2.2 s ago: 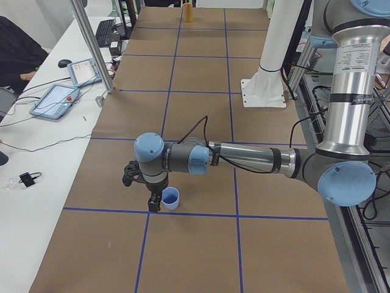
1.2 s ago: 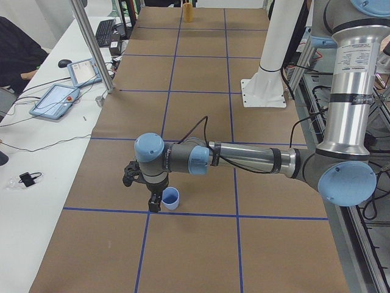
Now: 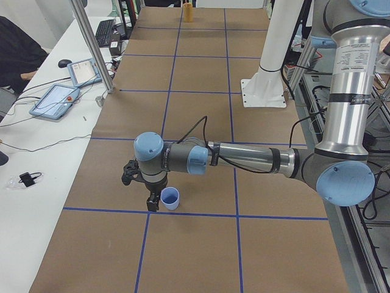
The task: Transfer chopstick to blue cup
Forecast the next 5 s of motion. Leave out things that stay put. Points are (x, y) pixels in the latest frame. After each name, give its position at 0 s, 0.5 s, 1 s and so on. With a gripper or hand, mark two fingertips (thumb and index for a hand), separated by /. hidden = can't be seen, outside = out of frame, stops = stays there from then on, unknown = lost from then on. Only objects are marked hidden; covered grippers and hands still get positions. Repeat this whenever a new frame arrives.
blue cup: (171, 198) (171, 198) (171, 198) (171, 198) (171, 198) (171, 198) (169, 193) (166, 181) (167, 149) (169, 112) (171, 78)
robot's left gripper: (156, 208)/(163, 188) (152, 209)/(159, 189) (153, 219)/(157, 198) (158, 213)/(162, 193) (164, 212)/(168, 193) (169, 214)/(173, 195) (171, 213)/(173, 200) (168, 193)/(168, 192) (146, 149)/(146, 148) (156, 104)/(156, 103) (172, 81)/(172, 80)

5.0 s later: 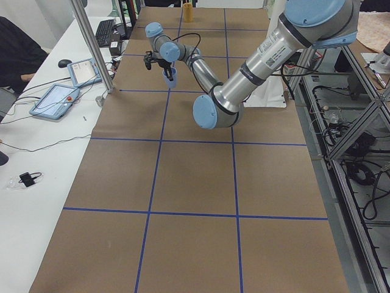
blue cup: (171, 78) (174, 82) (177, 84) stops
robot's left gripper: (172, 81)/(171, 80) (176, 85)/(176, 84) (179, 86)/(179, 85) (180, 86)/(179, 81) (171, 81)/(169, 70) stops
robot's right gripper: (197, 3)/outside (197, 3)/outside (197, 3)/outside (197, 3)/outside (198, 3)/outside (195, 2)/outside outside outside outside outside outside

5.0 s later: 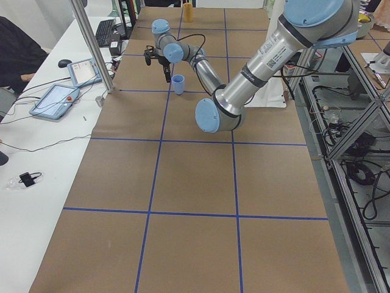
human hand: outside outside outside outside outside outside outside outside (32, 60)/(38, 61) (23, 55)/(28, 56) (10, 47)/(15, 49)
robot's right gripper: outside outside outside (179, 1)/(188, 1) (179, 2)/(188, 2) (181, 4)/(186, 4) (184, 5)/(186, 5) stops

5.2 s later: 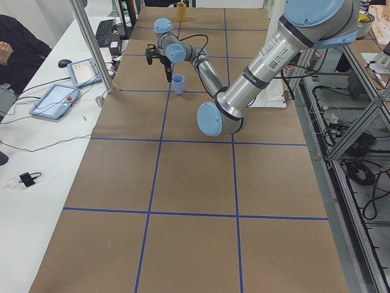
pink chopstick: hidden hidden hidden hidden hidden hidden hidden hidden hidden (154, 10) (164, 26)
robot's left gripper: (170, 82)/(168, 70) (169, 81)/(168, 69) (169, 80)/(168, 68) (169, 80)/(168, 68) (169, 80)/(168, 68) (169, 82)/(168, 70) (169, 84)/(168, 72) (162, 82)/(161, 70) (153, 84)/(151, 71) (143, 97)/(143, 82) (140, 107)/(140, 91)
robot's right gripper: (185, 4)/(186, 4) (187, 4)/(188, 4) (188, 2)/(189, 2) outside outside outside outside outside outside (163, 2)/(164, 2) (174, 24)/(175, 24)

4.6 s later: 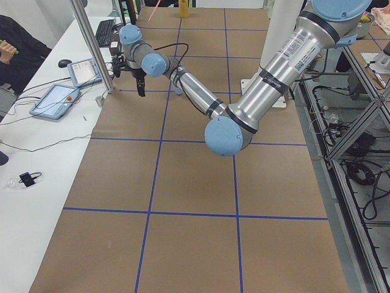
pink chopstick: (154, 10) (166, 28) (177, 46) (183, 58) (184, 65) (184, 72) (183, 75) (183, 79) stops
robot's left gripper: (142, 98)/(142, 84) (140, 107)/(140, 92) (141, 111)/(141, 96) (140, 114)/(141, 99) (140, 115)/(141, 100) (140, 115)/(141, 100) (140, 115)/(141, 100) (140, 116)/(141, 100) (138, 117)/(140, 101) (125, 137)/(130, 120) (119, 178)/(128, 159)
robot's right gripper: (163, 4)/(165, 4) (176, 27)/(177, 27) (189, 43)/(190, 43) (195, 56)/(196, 55) (194, 62)/(195, 61) (192, 66)/(193, 66) (191, 70)/(192, 69) (188, 70)/(193, 68) (174, 56)/(184, 53) (169, 32)/(174, 29) (179, 17)/(179, 11)

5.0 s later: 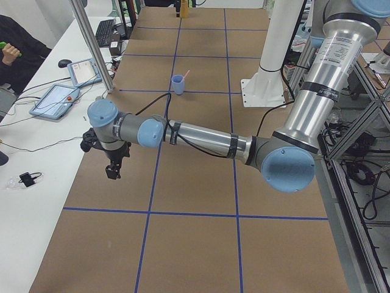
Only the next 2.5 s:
robot's left gripper: (118, 176)/(127, 157) (129, 210)/(139, 188) (140, 225)/(149, 203) (137, 222)/(145, 199) (137, 215)/(143, 193) (138, 216)/(145, 193)
robot's right gripper: (178, 18)/(179, 12) (187, 7)/(188, 2) (192, 4)/outside stops

